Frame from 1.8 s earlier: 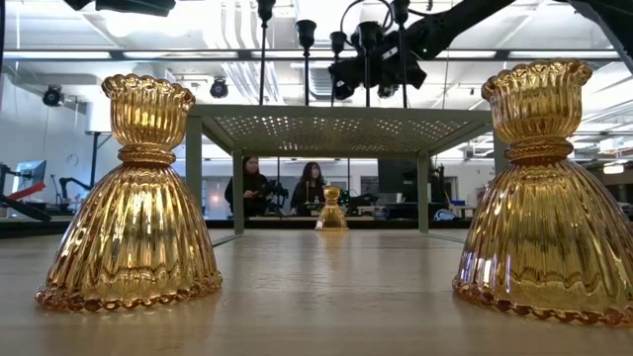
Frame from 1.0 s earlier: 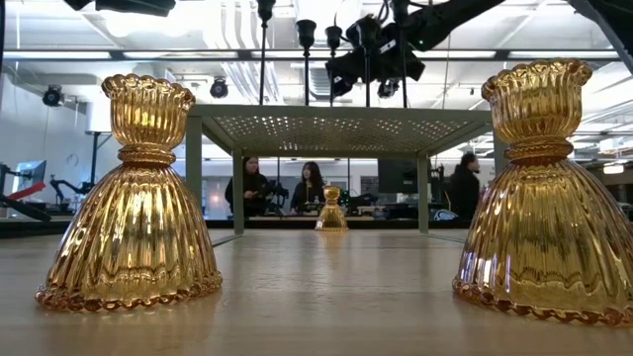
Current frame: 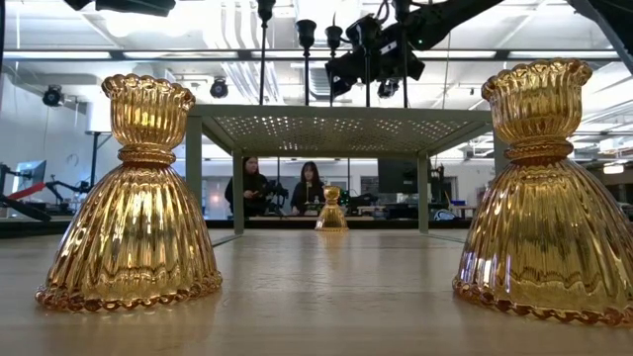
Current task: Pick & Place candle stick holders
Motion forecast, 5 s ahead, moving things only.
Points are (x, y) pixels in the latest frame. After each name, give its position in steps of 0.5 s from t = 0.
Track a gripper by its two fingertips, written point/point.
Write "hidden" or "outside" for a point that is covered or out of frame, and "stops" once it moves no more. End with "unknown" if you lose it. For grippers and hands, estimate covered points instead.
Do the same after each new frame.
robot's right gripper: (329, 63)/(329, 63) (330, 63)/(330, 63) (329, 60)/(328, 60) (329, 60)/(329, 60) (329, 63)/(328, 63) (328, 64)/(328, 64) (330, 63)/(327, 65) (330, 64)/(325, 68) (333, 61)/(322, 70) (335, 60)/(321, 72) (338, 65)/(325, 77)

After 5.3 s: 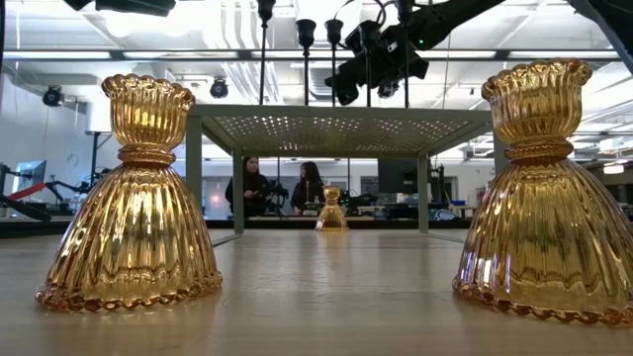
robot's right gripper: (339, 67)/(327, 79) (341, 74)/(329, 85) (346, 84)/(337, 94) (359, 96)/(354, 104) (375, 117)/(372, 125) (371, 142)/(370, 147) (366, 152)/(367, 156) (357, 169)/(359, 173) (347, 178)/(349, 183) (341, 176)/(344, 180) (337, 174)/(341, 179)

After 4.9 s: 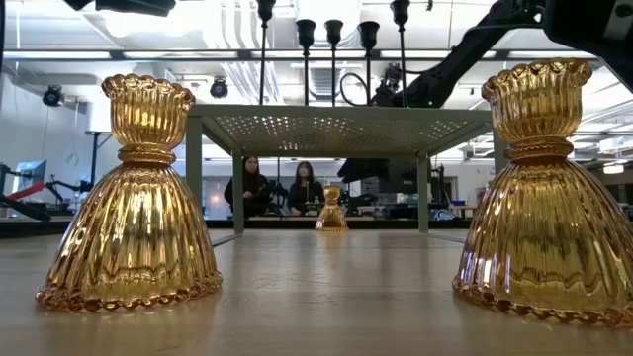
amber glass candlestick holder: (331, 211) (331, 211) (331, 211) (331, 211) (331, 211) (330, 211) (325, 211) (321, 211) (321, 211) (336, 211) (352, 211)
amber glass candlestick holder: (546, 203) (546, 203) (546, 203) (546, 203) (546, 203) (543, 203) (531, 203) (518, 203) (507, 203) (504, 203) (501, 203)
robot's right gripper: (338, 174)/(342, 179) (336, 174)/(339, 180) (336, 178)/(340, 183) (334, 178)/(339, 184) (335, 182)/(340, 188) (335, 187)/(339, 192) (331, 181)/(336, 187) (328, 180)/(333, 185) (317, 185)/(321, 188) (329, 191)/(329, 191) (356, 188)/(356, 188)

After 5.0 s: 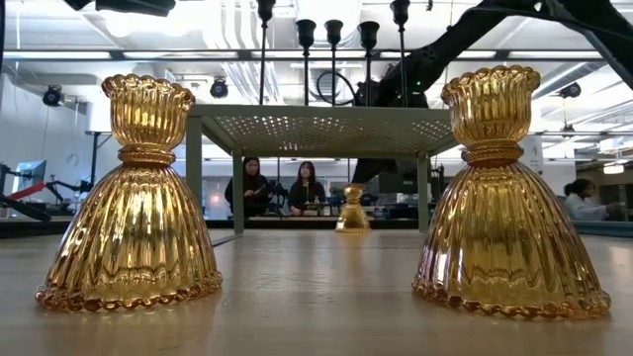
amber glass candlestick holder: (352, 211) (377, 210) (402, 210) (444, 209) (487, 208) (516, 208) (549, 207) (585, 206) (598, 204) (593, 204) (590, 205)
robot's right gripper: (356, 188)/(356, 188) (379, 195)/(379, 195) (399, 190)/(399, 190) (445, 192)/(445, 192) (483, 188)/(483, 188) (507, 181)/(507, 181) (549, 169)/(549, 169) (568, 162)/(568, 162) (589, 151)/(589, 152) (572, 144)/(572, 147) (570, 115)/(567, 133)

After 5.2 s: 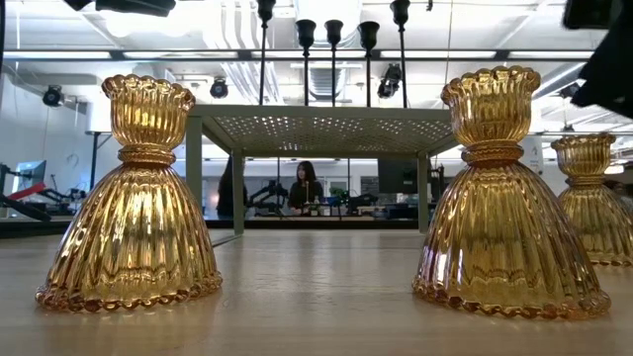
amber glass candlestick holder: (590, 205) (590, 205) (590, 205) (590, 205) (590, 203) (591, 200) (591, 197) (595, 170) (529, 12) (448, 55) (428, 81)
robot's right gripper: (585, 82)/(578, 103) outside outside outside (609, 166)/(597, 184) (567, 166)/(563, 183) (565, 184)/(563, 194) (570, 147)/(566, 157) outside/(497, 1) (426, 55)/(428, 61) (413, 77)/(416, 82)

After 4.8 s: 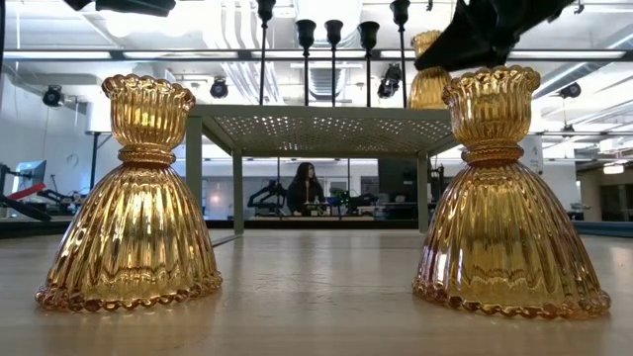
amber glass candlestick holder: (431, 76) (424, 88) stops
amber glass candlestick holder: (501, 203) (501, 203) (501, 203) (501, 203) (501, 203) (501, 203) (501, 203) (501, 203) (501, 203) (479, 201) (455, 192)
robot's right gripper: (418, 68)/(420, 73) (412, 83)/(415, 88) (410, 87)/(414, 93) (407, 83)/(417, 95) (417, 59)/(424, 74) outside/(471, 3) outside/(575, 24) (620, 73)/(580, 118) (539, 142)/(518, 172) (457, 176)/(454, 198) (420, 160)/(423, 168)

